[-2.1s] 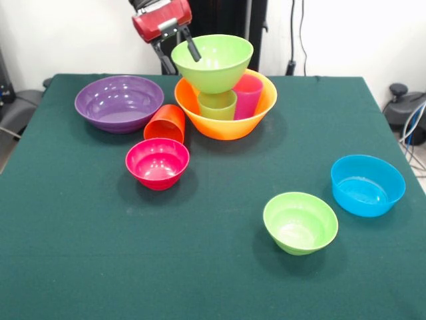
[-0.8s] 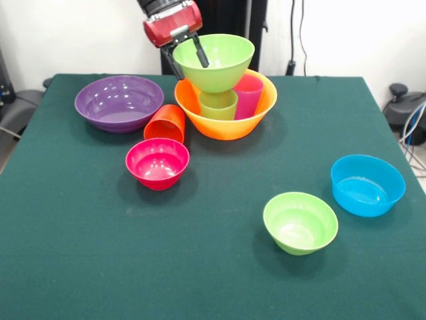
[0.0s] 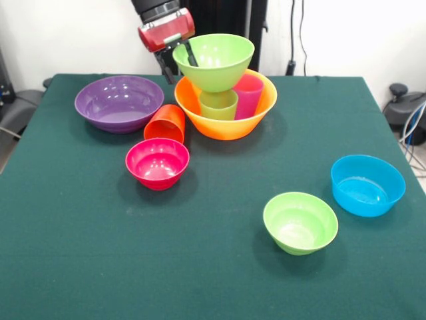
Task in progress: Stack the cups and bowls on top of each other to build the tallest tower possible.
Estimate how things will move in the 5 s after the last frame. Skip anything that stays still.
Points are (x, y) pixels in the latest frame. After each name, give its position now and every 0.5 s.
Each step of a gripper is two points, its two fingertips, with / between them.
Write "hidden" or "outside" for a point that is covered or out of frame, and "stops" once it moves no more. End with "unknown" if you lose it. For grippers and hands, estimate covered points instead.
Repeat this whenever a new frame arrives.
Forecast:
large green bowl: (214, 61) (214, 61) (214, 61) (217, 61) (228, 57) (230, 55) (230, 55) (220, 56) stops
red and black gripper: (172, 83)/(196, 69) (171, 83)/(195, 69) (165, 77)/(190, 65) (179, 68)/(204, 55) (194, 67)/(218, 51) (203, 67)/(226, 51) (192, 66)/(216, 51) (160, 47)/(189, 39) outside (155, 1)/(188, 3) (163, 0)/(195, 0)

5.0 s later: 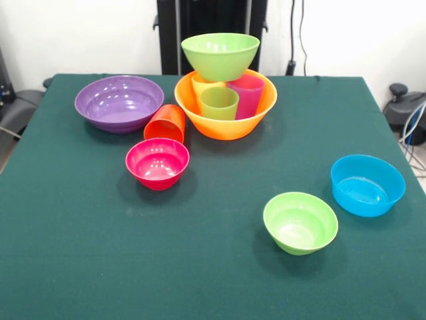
red and black gripper: (164, 0)/(196, 0) (177, 6)/(210, 5) (174, 11)/(206, 10) (180, 20)/(209, 17) (185, 24)/(213, 20) (191, 27)/(212, 23) (195, 29)/(204, 28) (193, 32)/(201, 31) (183, 36)/(206, 34) (175, 37)/(202, 35) (173, 36)/(199, 35)

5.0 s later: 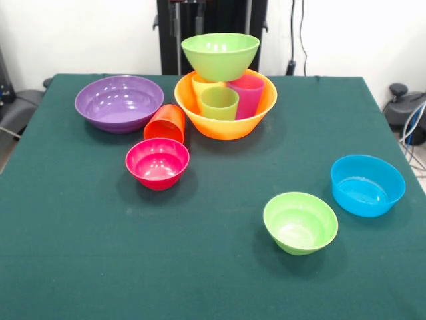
red and black gripper: (173, 36)/(199, 35) (176, 39)/(202, 36) (186, 41)/(209, 37) (189, 42)/(212, 38) (189, 43)/(212, 39) (183, 38)/(206, 36) (172, 33)/(197, 34) (164, 33)/(190, 34) (168, 36)/(193, 38) (169, 39)/(195, 40) (173, 43)/(198, 44)

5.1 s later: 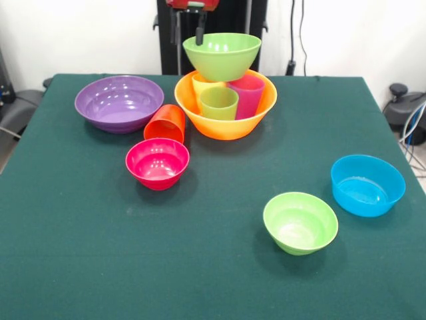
large green bowl: (222, 55) (222, 55) (219, 56) (218, 56) (217, 53) (213, 45) (213, 48) (212, 48) (211, 47) (212, 39) (206, 37)
large orange bowl: (226, 104) (226, 104) (226, 104) (226, 104) (225, 98) (233, 79) (243, 78) (241, 79) (241, 80) (254, 97) (257, 101)
green cup: (219, 107) (219, 107) (219, 107) (219, 107) (219, 107) hidden (254, 74) (253, 75) (253, 75) (266, 99) (267, 106)
pink cup: (245, 97) (245, 97) (245, 97) (245, 97) (245, 97) hidden hidden hidden (243, 77) (256, 86) (259, 89)
yellow cup: (210, 94) (210, 94) (210, 94) (210, 94) (210, 94) hidden (226, 84) (224, 84) (224, 85) (233, 97) (234, 99)
red and black gripper: (174, 44)/(199, 45) (176, 47)/(200, 47) (177, 47)/(201, 47) (177, 47)/(200, 47) (178, 47)/(198, 47) (183, 47)/(189, 45) (181, 47)/(188, 45) (180, 47)/(187, 45) (179, 46)/(186, 44) (176, 34)/(183, 32) (170, 24)/(177, 23)

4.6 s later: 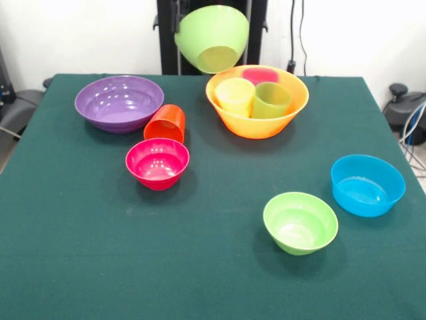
large green bowl: (212, 37) (204, 37) (197, 41) (202, 31) (199, 19) (224, 21) (270, 31) (281, 32) (285, 40) (288, 49) (273, 54)
red and black gripper: (175, 31)/(182, 29) (168, 22)/(176, 21) (156, 20)/(164, 20) (156, 7)/(164, 6) outside outside (218, 16)/(226, 13) (226, 17)/(234, 14) (234, 24)/(243, 21) (239, 34)/(249, 30) (223, 38)/(234, 34)

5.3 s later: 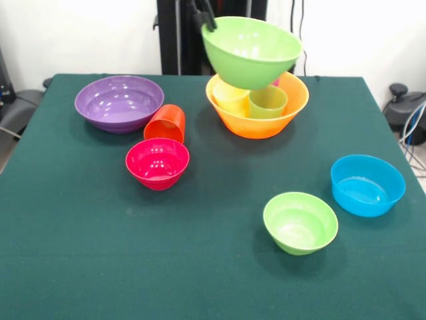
large green bowl: (251, 52) (228, 44) (240, 44) (255, 50) (261, 56) (256, 62) (254, 65) stops
red and black gripper: (202, 33)/(213, 29) (180, 22)/(191, 20) (193, 25)/(204, 23) (207, 33)/(218, 29) (213, 40)/(224, 37) (211, 46)/(221, 44) (209, 50)/(219, 47) stops

